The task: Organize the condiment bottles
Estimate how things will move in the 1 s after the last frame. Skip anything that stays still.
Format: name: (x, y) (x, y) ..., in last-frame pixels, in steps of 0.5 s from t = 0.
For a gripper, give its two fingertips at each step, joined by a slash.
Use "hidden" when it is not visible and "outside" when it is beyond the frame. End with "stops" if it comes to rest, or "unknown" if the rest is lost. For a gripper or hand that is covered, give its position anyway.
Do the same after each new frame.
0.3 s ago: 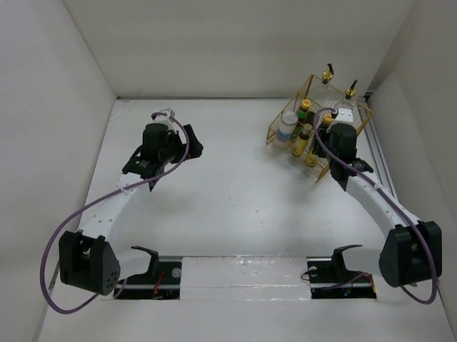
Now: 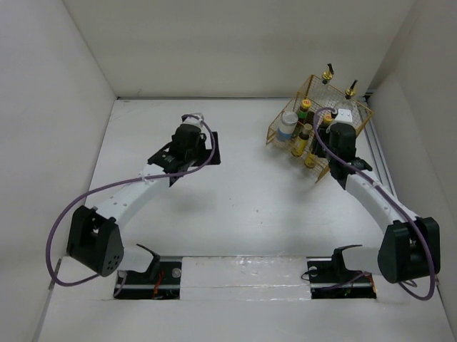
robot's right gripper: (315, 142)/(324, 143) (309, 137)/(332, 141) (310, 129)/(336, 131)

